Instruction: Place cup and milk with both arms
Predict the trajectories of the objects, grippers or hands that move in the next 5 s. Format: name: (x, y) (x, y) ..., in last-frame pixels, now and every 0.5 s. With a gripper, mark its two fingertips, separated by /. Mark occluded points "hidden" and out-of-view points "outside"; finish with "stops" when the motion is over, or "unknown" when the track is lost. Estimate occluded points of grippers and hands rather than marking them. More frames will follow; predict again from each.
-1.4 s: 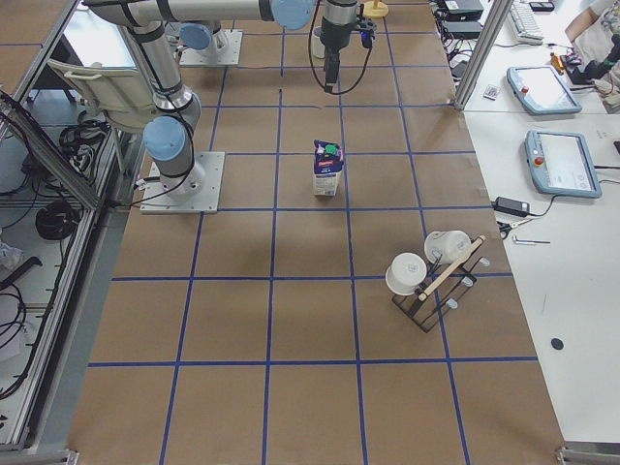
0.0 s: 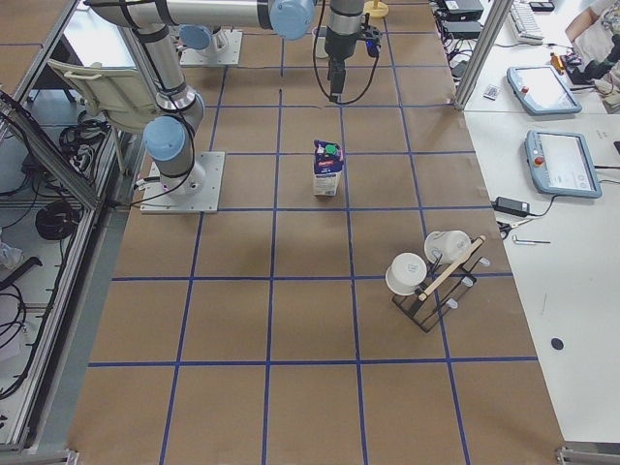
blue and white milk carton: (327, 169) (327, 169) (327, 169) (327, 169) (327, 169) (327, 169) (327, 169) (329, 166) (332, 162) (336, 153) (340, 133)
white cup: (322, 44) (322, 44) hidden hidden hidden hidden hidden hidden hidden hidden (338, 94)
robot's left gripper: outside outside (324, 5)/(326, 16) (319, 31)/(319, 42) (319, 38)/(319, 47) (321, 43)/(321, 44) (325, 55)/(326, 56) (329, 76)/(330, 76) (340, 92)/(341, 92) (343, 89)/(345, 94) (349, 49)/(355, 60)
robot's right gripper: (332, 83)/(333, 103) (343, 107)/(345, 129) (341, 124)/(343, 147) (332, 129)/(333, 153) (329, 137)/(330, 160) (329, 141)/(329, 163) (329, 144)/(330, 162) (330, 149)/(330, 158) (334, 145)/(334, 154) (336, 136)/(336, 144) (340, 111)/(340, 120)

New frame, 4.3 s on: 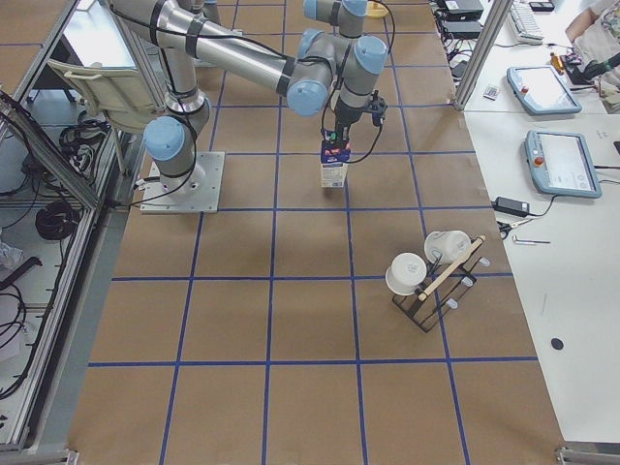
blue and white milk carton: (334, 160) (338, 140) (344, 123) (350, 110) (352, 106) (351, 105) stops
robot's left gripper: (342, 93)/(342, 95) (348, 66)/(352, 77) (341, 13)/(348, 23) outside outside outside stops
robot's right gripper: (336, 139)/(335, 148) (339, 121)/(339, 129) (343, 96)/(343, 104) (350, 91)/(350, 98) (350, 87)/(350, 95) (349, 87)/(349, 93) (349, 86)/(349, 92) (343, 84)/(343, 90) (344, 83)/(344, 90) (347, 76)/(348, 94) (338, 75)/(341, 94)

